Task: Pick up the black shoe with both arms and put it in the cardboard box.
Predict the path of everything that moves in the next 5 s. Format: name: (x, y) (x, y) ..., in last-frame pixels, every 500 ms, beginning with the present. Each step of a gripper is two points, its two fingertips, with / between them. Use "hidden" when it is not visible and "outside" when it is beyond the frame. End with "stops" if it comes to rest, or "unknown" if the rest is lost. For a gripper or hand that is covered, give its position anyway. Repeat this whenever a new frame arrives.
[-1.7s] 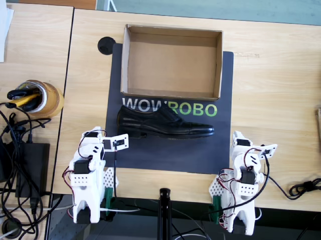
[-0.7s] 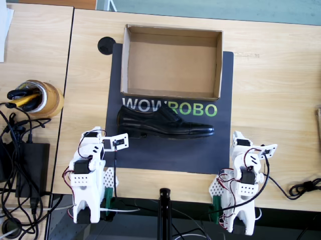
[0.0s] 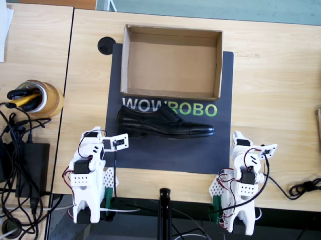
robot's left gripper: (102, 125)/(102, 125) (100, 125)/(100, 125) (96, 122)/(96, 122) (96, 117)/(96, 117) (102, 118)/(102, 118) (119, 123)/(119, 123) (123, 129)/(121, 141) (129, 132)/(125, 148) (132, 131)/(127, 149) (134, 128)/(130, 147) (135, 128)/(131, 147)
robot's right gripper: (237, 134)/(237, 134) (237, 134)/(237, 134) (245, 132)/(245, 132) (248, 133)/(248, 133) (230, 133)/(230, 133) (219, 137)/(219, 137) (217, 138)/(214, 130) (209, 137)/(203, 125) (204, 138)/(196, 123) stops

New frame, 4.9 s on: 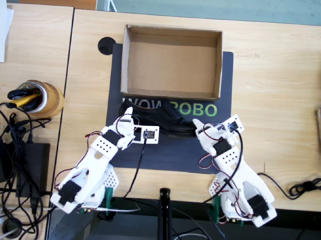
black leather shoe: (164, 121) (164, 119) (164, 114) (164, 98) (166, 80) (167, 69) (169, 64) stops
robot's left gripper: (134, 128)/(130, 148) (135, 126)/(130, 144) (134, 117)/(129, 134) (130, 98)/(128, 113) (132, 78)/(131, 94) (134, 64)/(134, 80) (136, 65)/(135, 80) (132, 74)/(131, 92) (125, 71)/(126, 88) (129, 55)/(129, 55) (129, 62)/(129, 62)
robot's right gripper: (203, 138)/(195, 124) (202, 138)/(197, 129) (204, 130)/(200, 121) (208, 114)/(205, 106) (211, 96)/(209, 88) (210, 81)/(208, 73) (210, 80)/(209, 72) (210, 84)/(207, 68) (209, 82)/(207, 70) (209, 72)/(209, 72) (208, 75)/(208, 75)

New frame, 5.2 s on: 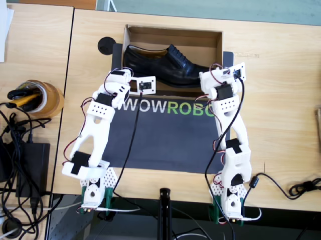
robot's left gripper: (132, 69)/(132, 69) (130, 72)/(130, 72) (128, 83)/(128, 83) (113, 89)/(113, 89) (94, 107)/(94, 107) (91, 121)/(91, 121) (95, 125)/(95, 125) (97, 122)/(97, 122) (100, 124)/(100, 124) stops
robot's right gripper: (204, 81)/(204, 81) (202, 87)/(202, 87) (203, 88)/(203, 88) (220, 86)/(220, 86) (251, 100)/(251, 100) (279, 152)/(279, 152) (270, 165)/(270, 165) (259, 141)/(259, 141) (240, 132)/(240, 132) (234, 134)/(234, 134) (234, 134)/(234, 134)

